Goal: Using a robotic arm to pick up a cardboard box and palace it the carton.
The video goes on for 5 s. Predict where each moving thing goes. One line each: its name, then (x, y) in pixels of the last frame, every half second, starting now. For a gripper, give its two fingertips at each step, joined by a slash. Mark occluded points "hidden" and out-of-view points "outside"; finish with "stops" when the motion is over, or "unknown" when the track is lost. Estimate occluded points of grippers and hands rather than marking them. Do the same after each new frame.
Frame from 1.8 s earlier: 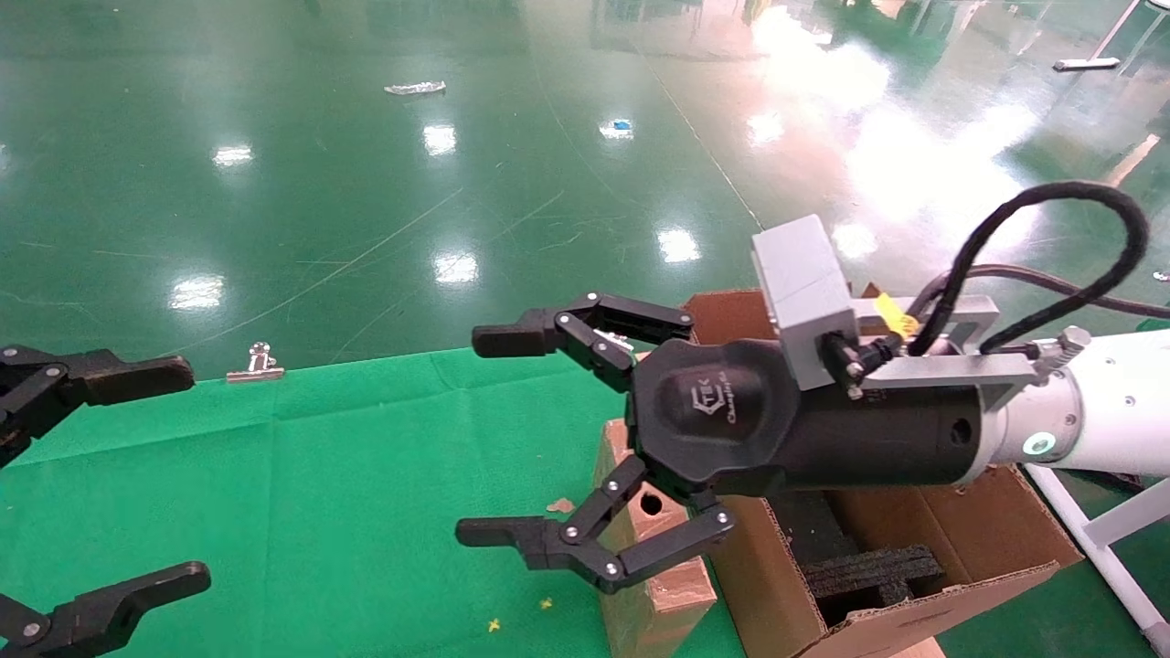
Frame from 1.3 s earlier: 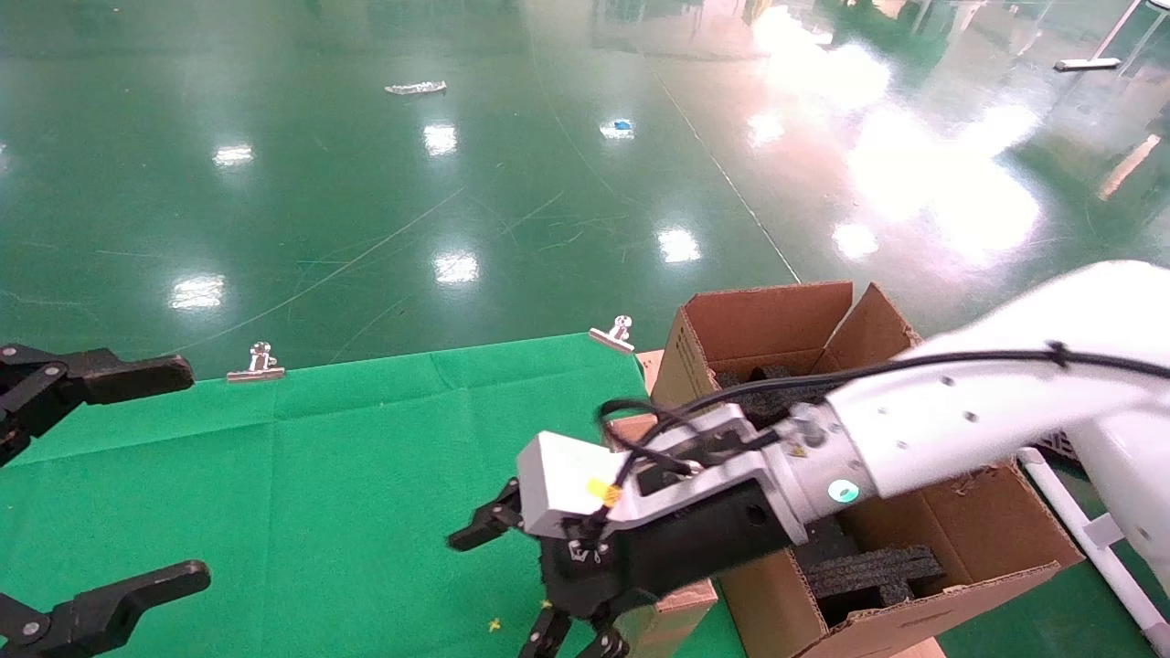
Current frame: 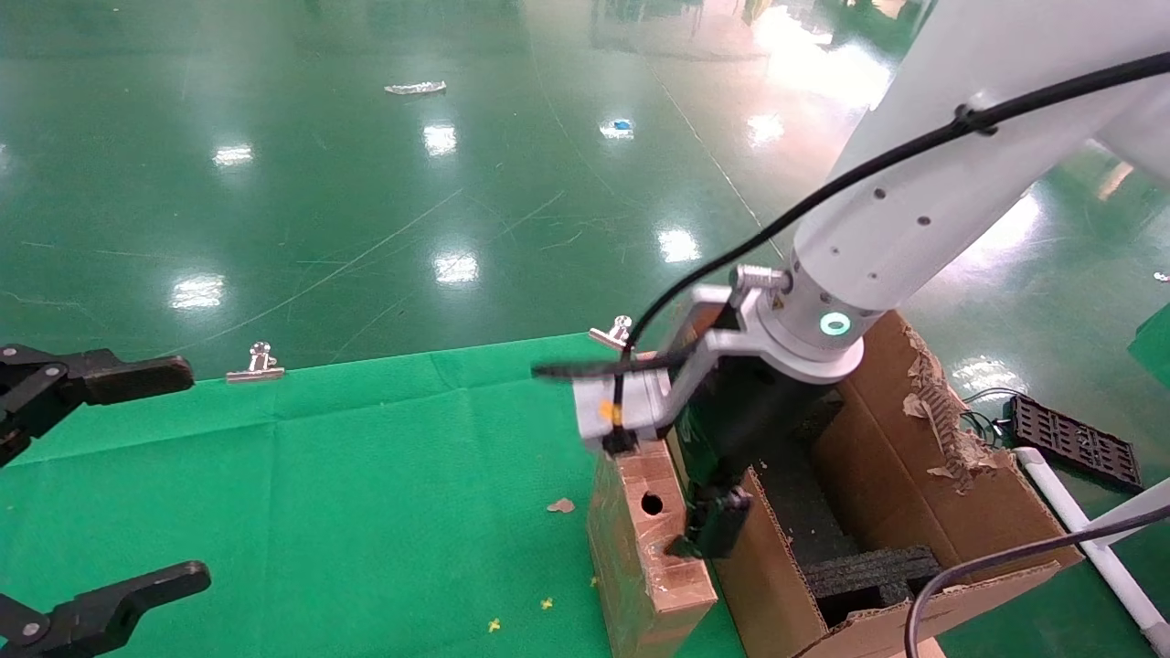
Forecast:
small brown cardboard box: (645, 543) (645, 543) (645, 543) (652, 542) (661, 540) (645, 506) (760, 278) (873, 287) (913, 403) (905, 440) (883, 457)
robot's left gripper: outside/(42, 462) outside/(42, 462) outside/(42, 462) outside/(42, 462) outside/(46, 465) (78, 626)/(71, 481) (99, 575)/(95, 514) (102, 549)/(101, 535) (102, 555)/(100, 529) (92, 596)/(86, 498) (66, 646)/(58, 472)
robot's right gripper: (657, 549)/(642, 460) (635, 510)/(672, 448) (630, 545)/(677, 495) (640, 568)/(686, 518) (651, 567)/(689, 526) (638, 499)/(657, 477) (725, 258)/(736, 249) (877, 302)/(889, 297) (915, 392)/(928, 388) (915, 426)/(927, 424) (873, 457)/(884, 454)

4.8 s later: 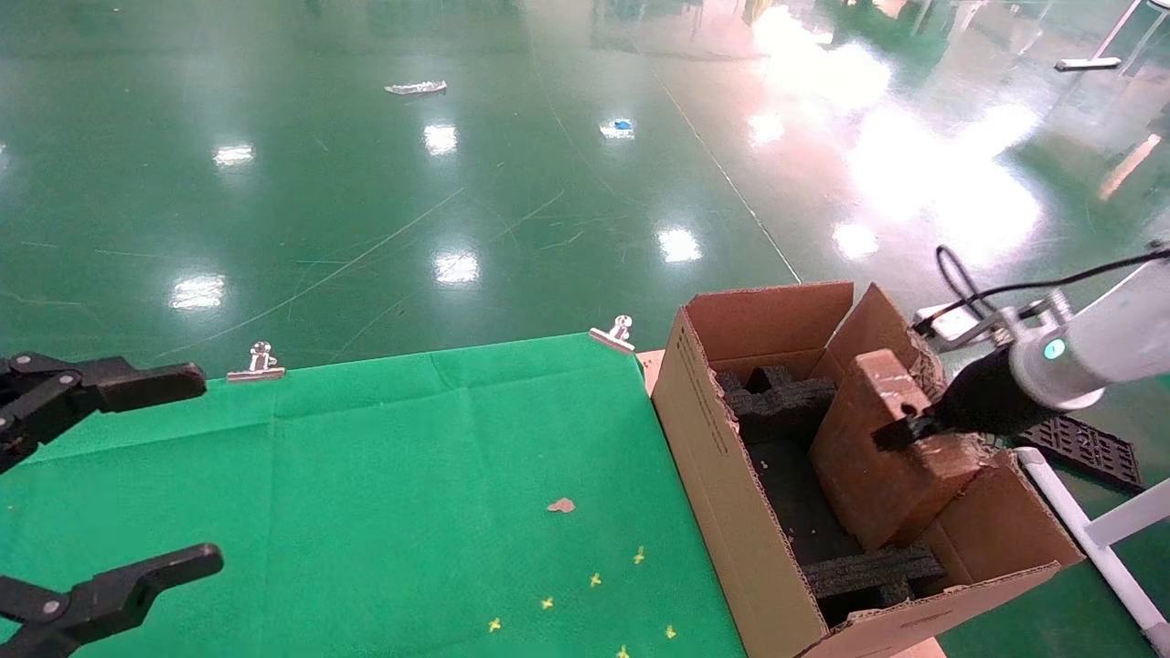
small brown cardboard box: (892, 451) (868, 464) (856, 475) (844, 485) (834, 493) stops
robot's left gripper: (77, 628)/(70, 480) outside/(46, 465) stops
robot's right gripper: (890, 445)/(901, 442) (867, 467)/(877, 463) (875, 473)/(888, 468) (866, 462)/(894, 453) (835, 339)/(880, 321) (811, 230)/(861, 199) (700, 262)/(739, 223) (598, 318)/(628, 263) (527, 390)/(548, 306) (490, 503)/(499, 368) (486, 549)/(490, 393)

